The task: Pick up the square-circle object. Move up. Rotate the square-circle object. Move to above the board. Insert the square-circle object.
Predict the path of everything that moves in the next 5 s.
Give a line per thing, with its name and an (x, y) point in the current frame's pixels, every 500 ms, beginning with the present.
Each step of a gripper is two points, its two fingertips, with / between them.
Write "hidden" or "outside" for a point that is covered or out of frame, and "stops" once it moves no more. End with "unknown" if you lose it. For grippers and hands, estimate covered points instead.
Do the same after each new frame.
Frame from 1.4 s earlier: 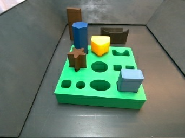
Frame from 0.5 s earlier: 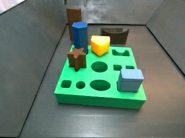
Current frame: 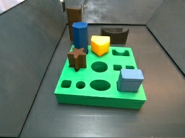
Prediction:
brown square-circle two-legged peg: (75, 24) (75, 24) (75, 24) (74, 24) (73, 24) (76, 16) (79, 8) (80, 3) stops
gripper: (83, 15)/(66, 13) (85, 20)/(68, 18) (82, 19)/(72, 18) (79, 19)/(71, 18) (78, 19)/(70, 18) (77, 9)/(69, 9) outside outside outside outside outside

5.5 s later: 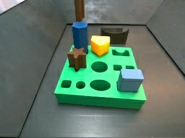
brown square-circle two-legged peg: (79, 3) (79, 3) (80, 3) (80, 3) (80, 3) (80, 9) (80, 21) (81, 24) stops
gripper: outside outside outside outside outside outside (77, 15)/(85, 15) (73, 18)/(91, 18) (71, 3)/(91, 3) (70, 2)/(90, 0) (71, 3)/outside

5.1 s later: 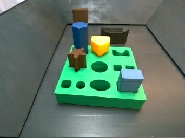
brown square-circle two-legged peg: (81, 25) (81, 25) (81, 25) (81, 25) (81, 25) (81, 25) (81, 25) (81, 25) (81, 25) (80, 25) (79, 17)
gripper: (72, 3)/outside (74, 3)/outside (78, 4)/outside (81, 4)/outside (85, 3)/outside (88, 3)/outside (90, 2)/(71, 0) (90, 1)/(70, 1) (90, 8)/(70, 8) (86, 20)/(76, 20) (84, 12)/(76, 12)

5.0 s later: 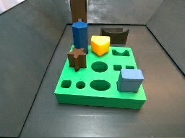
brown square-circle two-legged peg: (79, 17) (78, 6) (77, 1) (80, 1) (80, 4) (80, 7) (77, 28) (74, 54) (71, 57) (67, 59) (65, 67)
light blue rectangular block: (130, 80) (130, 80) (130, 80) (130, 80) (130, 80) (130, 80) (130, 80) (130, 80) (130, 80) (128, 81) (126, 81)
gripper: (84, 12)/(76, 12) outside outside outside outside outside (89, 21)/(69, 20) (85, 47)/(67, 46) (82, 53)/(65, 52) (76, 57)/(59, 55) (75, 68)/(60, 67)

